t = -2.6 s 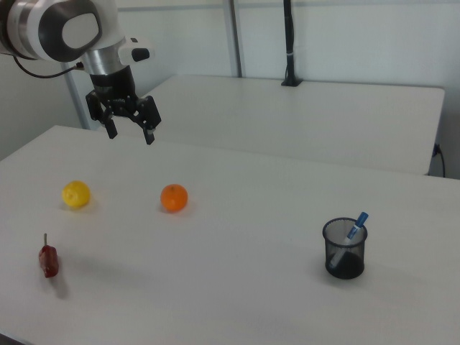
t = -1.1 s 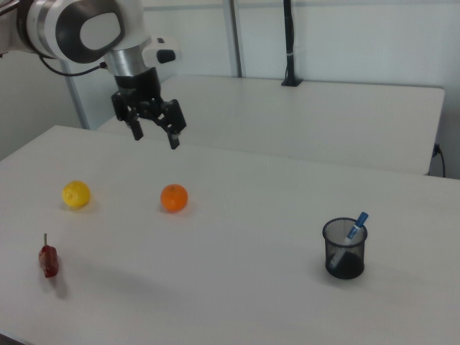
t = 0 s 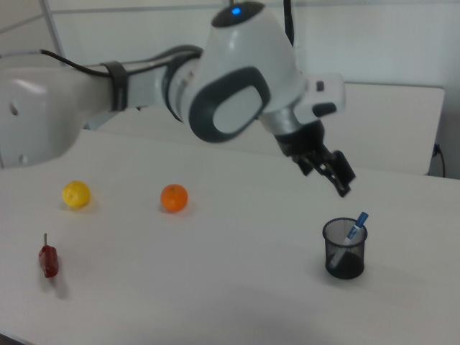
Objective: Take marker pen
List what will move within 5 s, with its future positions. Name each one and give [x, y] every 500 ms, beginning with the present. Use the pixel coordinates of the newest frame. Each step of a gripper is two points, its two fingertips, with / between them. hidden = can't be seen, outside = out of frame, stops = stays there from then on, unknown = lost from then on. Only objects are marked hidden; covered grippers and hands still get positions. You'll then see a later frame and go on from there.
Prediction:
blue and white marker pen: [348, 240] [348, 240] [348, 240] [348, 240] [346, 241] [347, 239] [332, 228] [294, 207] [257, 186] [208, 175] [143, 183]
gripper: [345, 191]/[311, 173] [376, 224]/[346, 201] [387, 234]/[361, 211] [378, 226]/[353, 203] [373, 221]/[352, 203] [369, 216]/[364, 212] [382, 207]/[377, 203] [396, 168]/[390, 164] [328, 151]/[324, 148] [229, 156]/[225, 154] [167, 168]/[162, 166]

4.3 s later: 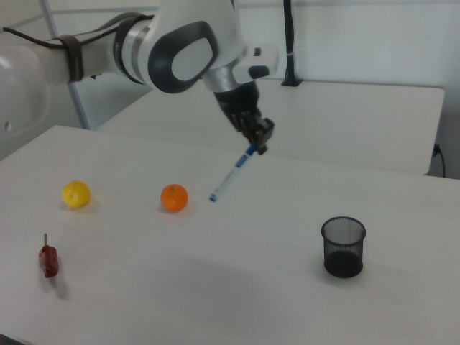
blue and white marker pen: [234, 172] [168, 180] [131, 192] [115, 207] [107, 218] [112, 223] [118, 227] stops
gripper: [266, 152]/[262, 149] [183, 162]/[179, 160] [140, 181]/[135, 179] [126, 197]/[121, 196] [128, 203]/[124, 202] [135, 203]/[123, 200] [144, 193]/[121, 185] [140, 173]/[117, 166] [111, 145]/[83, 137] [97, 153]/[68, 144] [127, 167]/[96, 156]

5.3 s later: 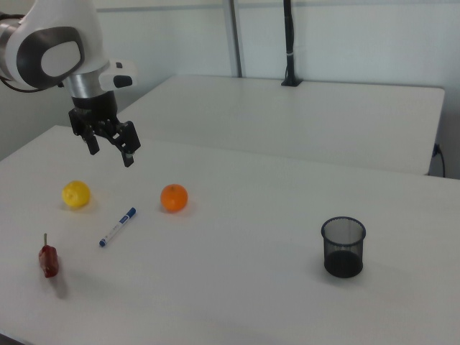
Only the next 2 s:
gripper: [129, 164]/[98, 154] [122, 168]/[90, 157] [136, 156]/[105, 145] [140, 152]/[109, 141] [132, 150]/[100, 141]

